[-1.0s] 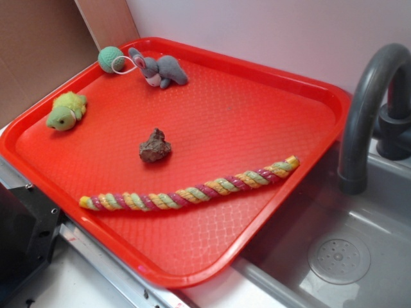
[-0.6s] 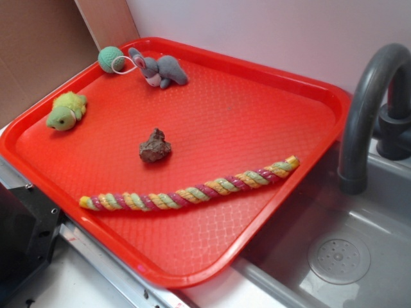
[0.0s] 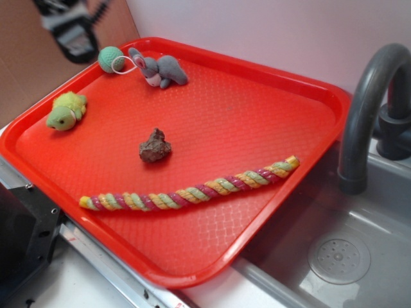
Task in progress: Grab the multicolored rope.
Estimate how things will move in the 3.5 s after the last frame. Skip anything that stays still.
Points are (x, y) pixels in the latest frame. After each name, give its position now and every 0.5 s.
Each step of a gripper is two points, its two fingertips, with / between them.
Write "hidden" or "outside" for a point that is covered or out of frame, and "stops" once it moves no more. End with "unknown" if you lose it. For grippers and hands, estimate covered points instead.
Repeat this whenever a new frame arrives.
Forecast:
multicolored twisted rope: (191, 194) (191, 194) (191, 194) (191, 194) (191, 194) (191, 193) (188, 167) (182, 118)
robot's right gripper: (80, 16)/(90, 48) (155, 69)/(163, 107) (190, 148)/(200, 186) (199, 178)/(204, 219) (190, 174)/(195, 218) (195, 178)/(197, 212) (196, 185)/(198, 205) (168, 88)/(176, 101)

